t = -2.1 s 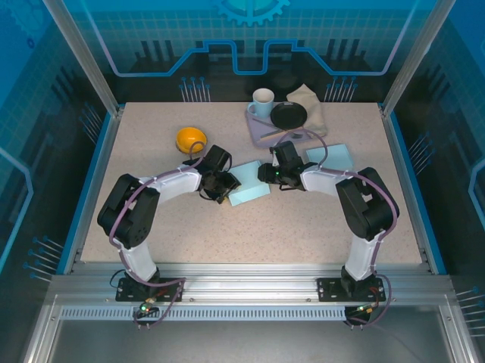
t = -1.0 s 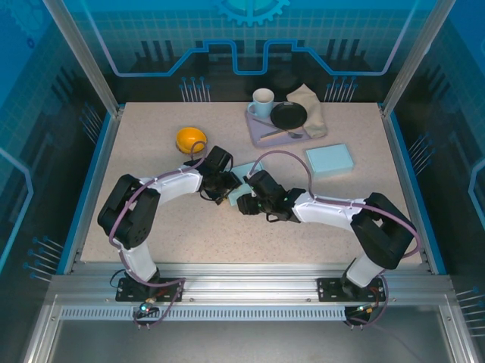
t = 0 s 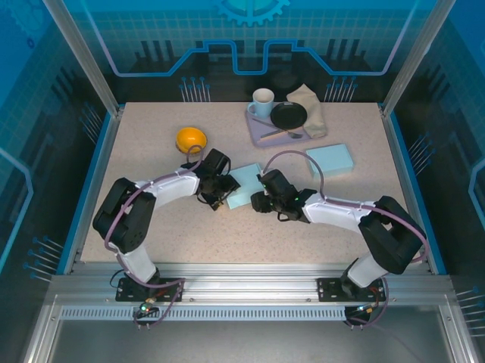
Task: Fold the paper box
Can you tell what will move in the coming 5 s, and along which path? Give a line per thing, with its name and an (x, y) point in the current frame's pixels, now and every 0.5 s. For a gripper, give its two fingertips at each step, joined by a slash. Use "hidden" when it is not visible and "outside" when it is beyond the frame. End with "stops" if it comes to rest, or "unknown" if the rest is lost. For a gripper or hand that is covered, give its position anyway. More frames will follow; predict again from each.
light blue paper box: (245, 186) (244, 187) (242, 187) (242, 187) (242, 188) (242, 188) (243, 188) (244, 189) (246, 190) (252, 191) (255, 194)
robot's left gripper: (222, 203)/(235, 191) (217, 199)/(233, 187) (223, 168)/(239, 163) (223, 173)/(239, 168) (217, 189)/(232, 180) (214, 192)/(229, 183) (217, 191)/(232, 182) (220, 192)/(235, 183) (223, 199)/(237, 188) (230, 198)/(243, 187) (231, 200)/(243, 188)
robot's right gripper: (256, 199)/(265, 197) (258, 197)/(267, 195) (262, 204)/(269, 204) (265, 202)/(272, 202) (265, 188)/(271, 188) (256, 205)/(260, 205) (251, 214)/(254, 214) (253, 217)/(256, 217) stops

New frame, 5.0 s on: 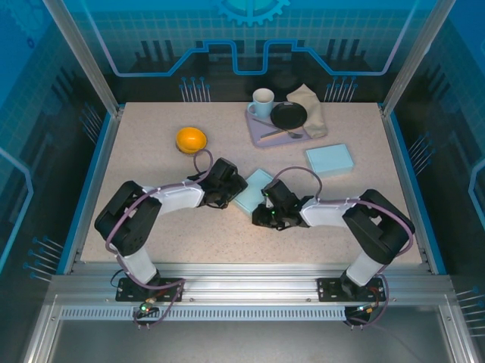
light blue paper box: (255, 194) (253, 194) (252, 195) (252, 195) (252, 196) (252, 193) (253, 190) (254, 189) (259, 195) (264, 201) (264, 203)
robot's left gripper: (230, 200)/(243, 188) (227, 206)/(242, 195) (220, 195)/(236, 185) (234, 180)/(250, 174) (241, 179)/(256, 174) (246, 175)/(260, 171) (251, 171)/(263, 167) (254, 171)/(267, 166) (253, 179)/(266, 175) (253, 187)/(268, 182) (243, 184)/(259, 178)
robot's right gripper: (253, 219)/(256, 220) (259, 219)/(263, 220) (283, 199)/(285, 199) (281, 190)/(281, 190) (275, 186)/(275, 186) (273, 184)/(273, 184) (272, 183)/(272, 183) (275, 182)/(275, 182) (280, 184)/(280, 184) (286, 191)/(286, 191) (295, 198)/(295, 198)

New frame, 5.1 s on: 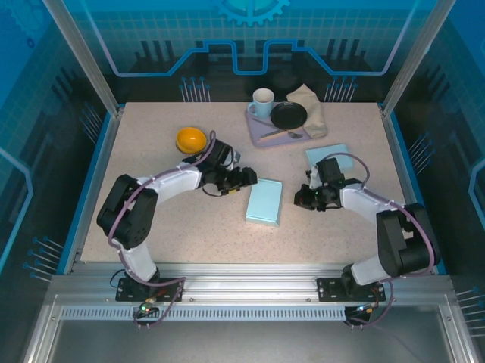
light blue paper box: (264, 203) (264, 201) (261, 201) (258, 197) (256, 195) (260, 200) (254, 197) (254, 197) (255, 199) (253, 197) (252, 196)
robot's left gripper: (240, 189)/(256, 183) (243, 213)/(259, 208) (243, 217)/(259, 210) (243, 215)/(258, 206) (240, 212)/(255, 203) (241, 214)/(256, 206) (232, 198)/(248, 190) (245, 178)/(261, 172) (248, 184)/(263, 178) (248, 181)/(263, 174) (250, 176)/(266, 171)
robot's right gripper: (295, 202)/(295, 202) (280, 220)/(280, 220) (273, 220)/(273, 220) (272, 214)/(272, 214) (268, 213)/(268, 213) (274, 219)/(274, 219) (290, 201)/(290, 201) (281, 193)/(281, 193) (276, 190)/(276, 190) (273, 186)/(273, 186) (276, 197)/(277, 197)

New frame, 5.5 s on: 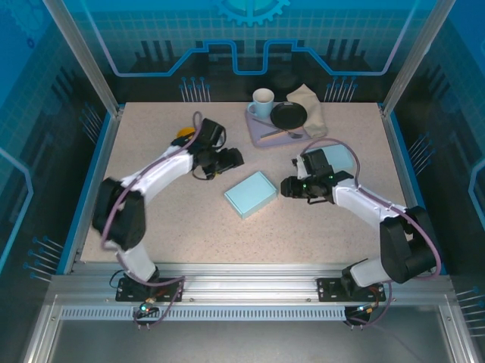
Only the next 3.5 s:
light blue paper box: (251, 194) (254, 191) (257, 187) (256, 180) (255, 175) stops
robot's left gripper: (222, 172)/(239, 165) (224, 205)/(239, 195) (233, 192)/(248, 183) (234, 171)/(249, 163) (201, 155)/(225, 147) (152, 185)/(179, 179) (136, 188)/(160, 177) (145, 177)/(169, 170)
robot's right gripper: (283, 189)/(291, 190) (268, 179)/(276, 177) (267, 178)/(275, 178) (269, 173)/(278, 174) (293, 165)/(305, 165) (318, 185)/(345, 184) (323, 173)/(349, 173) (319, 173)/(344, 171)

